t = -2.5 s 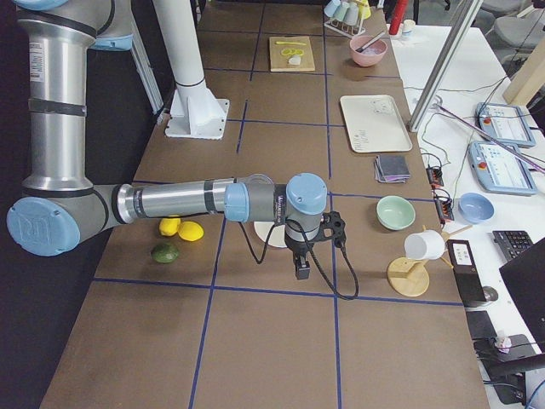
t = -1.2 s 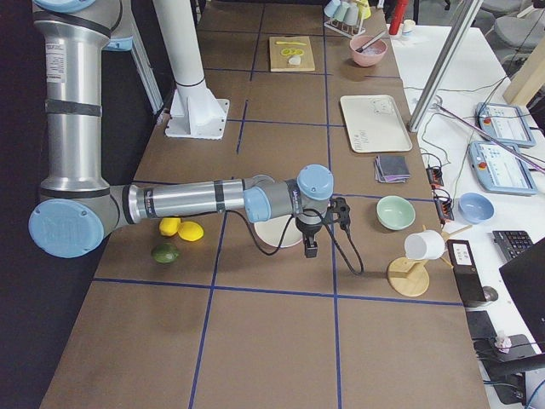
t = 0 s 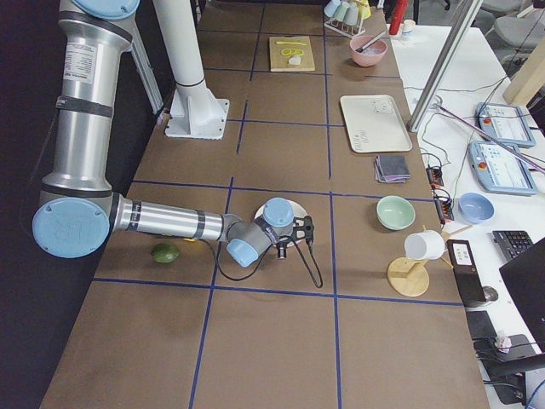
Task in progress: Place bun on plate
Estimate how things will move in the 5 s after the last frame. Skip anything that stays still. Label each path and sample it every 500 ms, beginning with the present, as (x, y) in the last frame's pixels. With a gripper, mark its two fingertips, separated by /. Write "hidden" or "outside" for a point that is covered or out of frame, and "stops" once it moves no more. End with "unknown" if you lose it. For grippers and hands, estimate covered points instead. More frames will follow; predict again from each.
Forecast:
round cream plate: (281, 219) (279, 214) (287, 186) (295, 154) (302, 125) (298, 119) stops
robot's right gripper: (282, 237)/(283, 254) (282, 240)/(282, 242) (290, 209)/(290, 211) (308, 168)/(309, 169) (305, 141)/(305, 142) (298, 132)/(298, 133) (297, 130)/(297, 131) (300, 129)/(300, 138) (317, 134)/(322, 149) (339, 171)/(352, 189) (328, 230)/(343, 254)

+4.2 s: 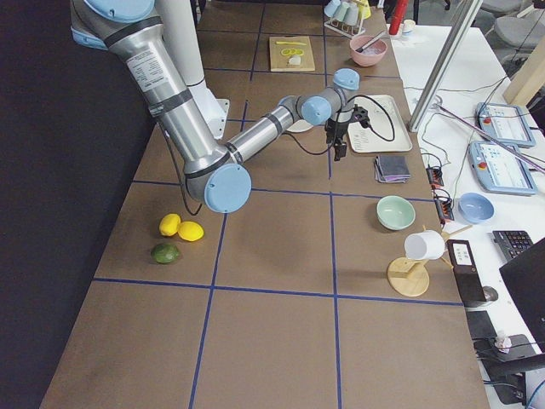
small white bun: (295, 60) (295, 60) (295, 60) (295, 60) (295, 60) (295, 60) (297, 60) (298, 61) (303, 71) (306, 85) (303, 100)
robot's left gripper: outside outside outside (312, 3)/(308, 9) (306, 35)/(303, 41) (297, 55)/(293, 63) (294, 60)/(292, 66) (295, 62)/(295, 64) (306, 70)/(305, 72) (304, 99)/(304, 102) (300, 117)/(300, 123)
robot's right gripper: (325, 141)/(332, 157) (341, 191)/(356, 210) (313, 250)/(326, 277) (282, 262)/(288, 291) (280, 259)/(286, 289) stops

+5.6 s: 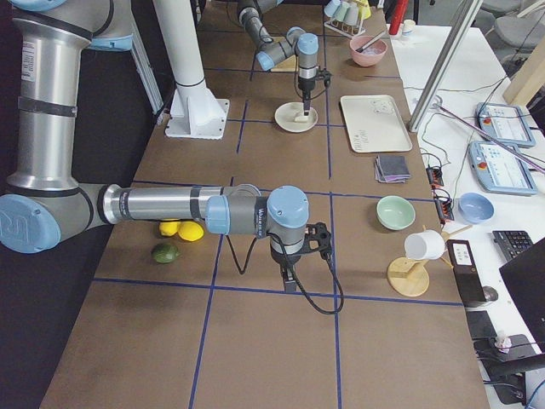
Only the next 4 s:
robot's left gripper: (305, 106)/(305, 117) (314, 71)/(312, 82) (324, 25)/(319, 33) outside outside outside outside outside outside

